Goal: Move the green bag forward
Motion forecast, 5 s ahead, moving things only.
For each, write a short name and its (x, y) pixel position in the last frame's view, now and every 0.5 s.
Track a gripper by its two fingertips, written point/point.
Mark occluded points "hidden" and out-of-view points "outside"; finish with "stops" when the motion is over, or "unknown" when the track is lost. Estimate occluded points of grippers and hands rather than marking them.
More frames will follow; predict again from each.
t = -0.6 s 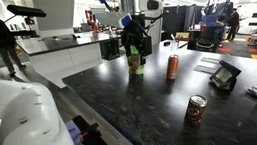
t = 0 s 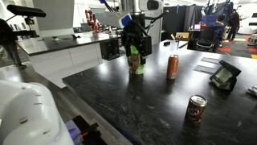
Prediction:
gripper: (143, 63)/(130, 57) (143, 63)/(130, 57) (144, 63)/(130, 56) (149, 53)/(138, 45) (142, 44)/(137, 37) (143, 44)/(138, 36) (140, 43)/(138, 36) (142, 45)/(141, 37) (142, 49)/(141, 42) (136, 52)/(138, 47) (136, 51)/(137, 49)

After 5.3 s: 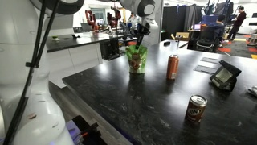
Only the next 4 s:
green snack bag: (137, 59) (138, 55) (140, 53) (148, 59) (160, 64) (174, 68) (181, 74) (183, 78) (183, 78)
gripper: (137, 49)/(137, 49) (138, 47)/(138, 47) (139, 41)/(139, 41) (147, 46)/(147, 46) (159, 51)/(160, 50) (175, 52)/(175, 52) (182, 61)/(182, 61) (181, 63)/(184, 60) (163, 49)/(172, 42)

